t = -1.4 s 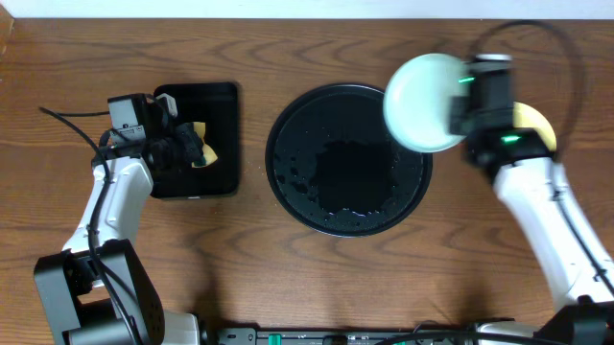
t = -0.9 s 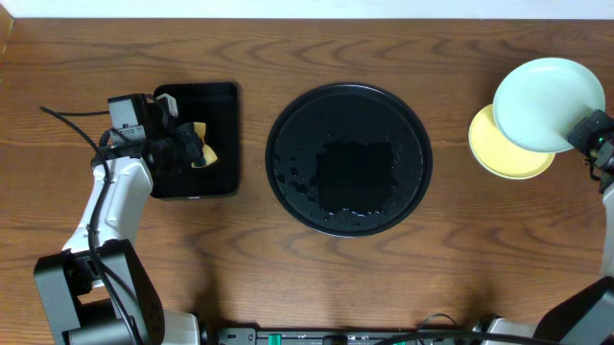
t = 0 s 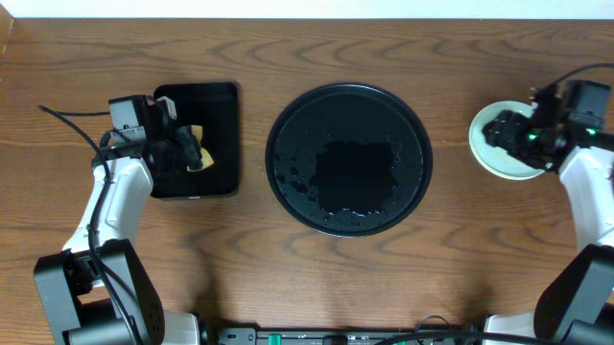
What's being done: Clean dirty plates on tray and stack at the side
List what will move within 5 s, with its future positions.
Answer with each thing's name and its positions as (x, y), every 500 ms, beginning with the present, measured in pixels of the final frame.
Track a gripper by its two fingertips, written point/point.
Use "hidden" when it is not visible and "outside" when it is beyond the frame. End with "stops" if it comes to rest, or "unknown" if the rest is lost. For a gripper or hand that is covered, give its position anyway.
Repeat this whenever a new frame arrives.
robot's left gripper: (195, 148)/(200, 145) (184, 147)/(209, 135) stops
robot's right gripper: (484, 128)/(510, 143) (453, 134)/(490, 146) (451, 135)/(493, 147) (451, 135)/(493, 147) (451, 135)/(493, 147) (457, 114)/(506, 120) (524, 138)/(611, 127) (475, 193)/(551, 180) (440, 197)/(495, 186) (439, 201)/(492, 193) (440, 201)/(493, 193)

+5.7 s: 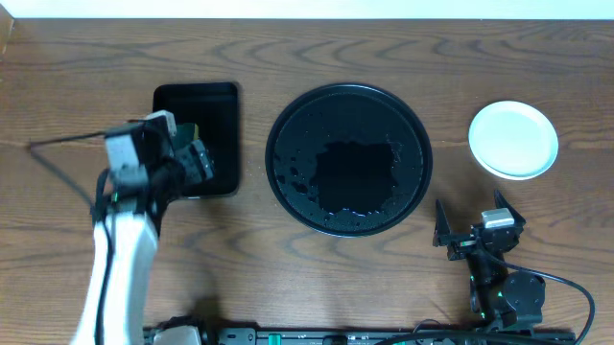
robot's left gripper: (181, 161)/(215, 149) (149, 173)/(192, 164) (160, 207)/(203, 201) (157, 175)/(208, 184) (186, 190)/(227, 192) (182, 195)/(222, 194) stops

